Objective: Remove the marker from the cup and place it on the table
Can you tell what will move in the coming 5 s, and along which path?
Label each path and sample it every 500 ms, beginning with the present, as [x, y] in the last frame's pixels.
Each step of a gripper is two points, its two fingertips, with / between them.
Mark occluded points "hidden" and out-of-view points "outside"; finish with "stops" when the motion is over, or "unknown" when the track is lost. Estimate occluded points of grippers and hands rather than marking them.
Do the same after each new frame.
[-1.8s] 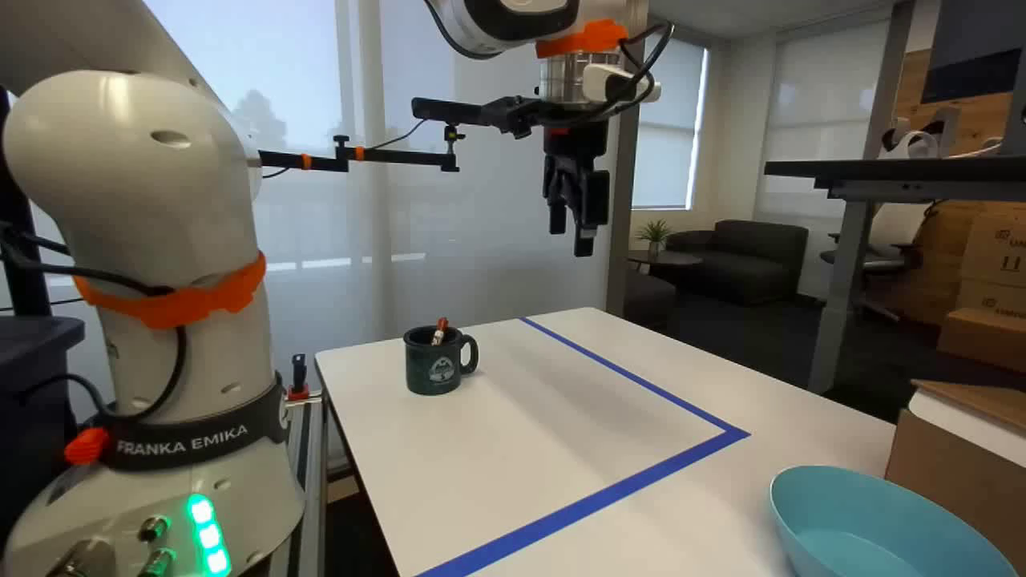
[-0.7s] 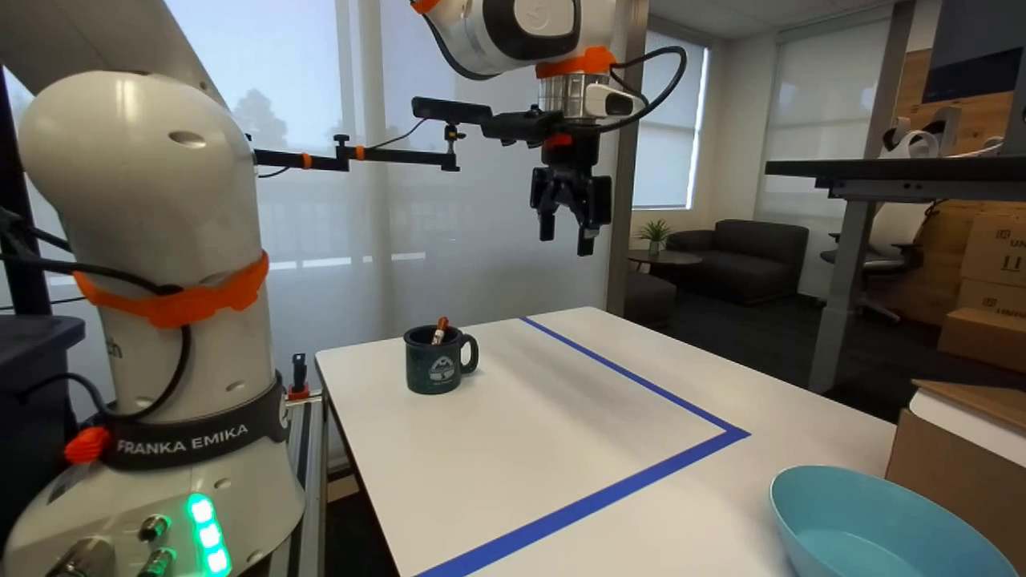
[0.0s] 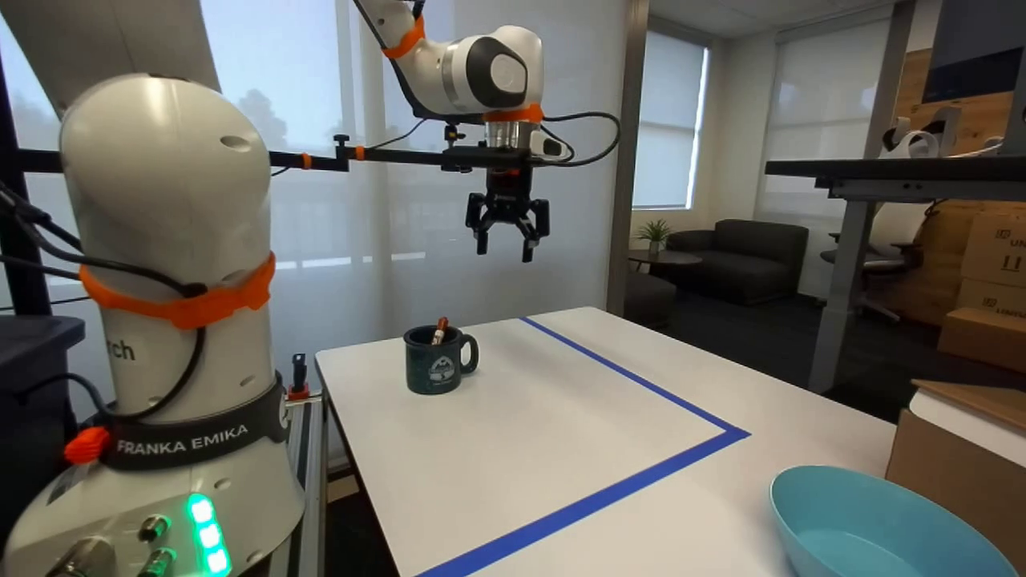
gripper: [527, 262]/[485, 255] [498, 279]/[455, 273] [493, 290]/[450, 282] [484, 296]/[443, 287] [469, 306]/[429, 294] [464, 313]/[425, 301] [467, 322]/[428, 312] [458, 322]/[436, 316] [458, 323]/[440, 318] stops

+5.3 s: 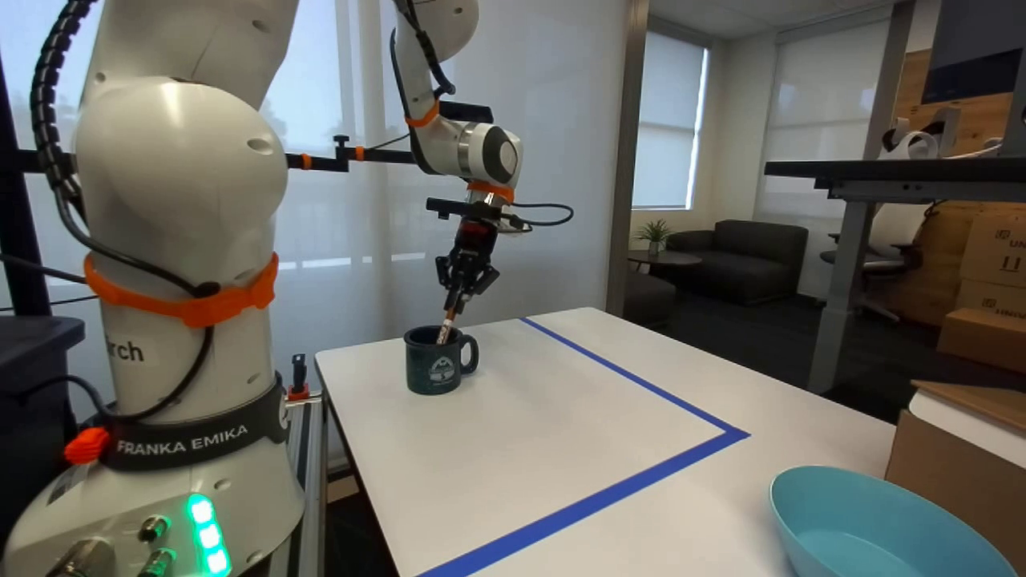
white marker with orange-brown cap: [441, 340] [444, 314] [444, 299] [465, 308] [507, 337] [539, 364] [559, 387] [579, 409] [577, 418] [576, 426] [581, 435]
gripper: [458, 313]/[451, 311] [460, 290]/[452, 288] [460, 270]/[453, 268] [471, 276]/[465, 274] [513, 302]/[506, 299] [572, 340]/[563, 334] [597, 367]/[588, 360] [605, 383]/[596, 377] [603, 393]/[594, 387] [605, 403]/[589, 393] [618, 394]/[575, 369]

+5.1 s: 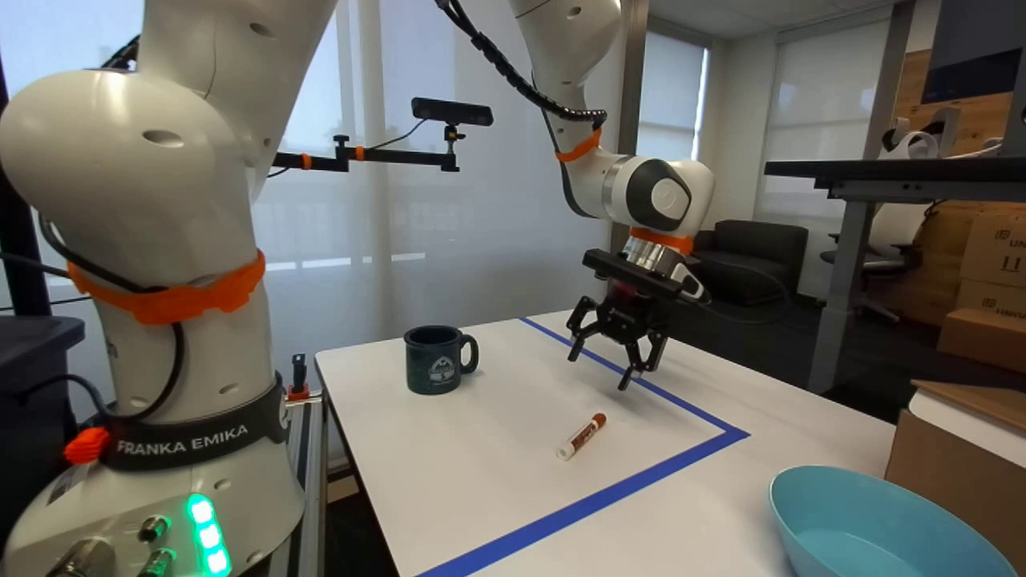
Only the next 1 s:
gripper: [620, 390]/[574, 364] [623, 345]/[576, 321] [610, 313]/[567, 290]

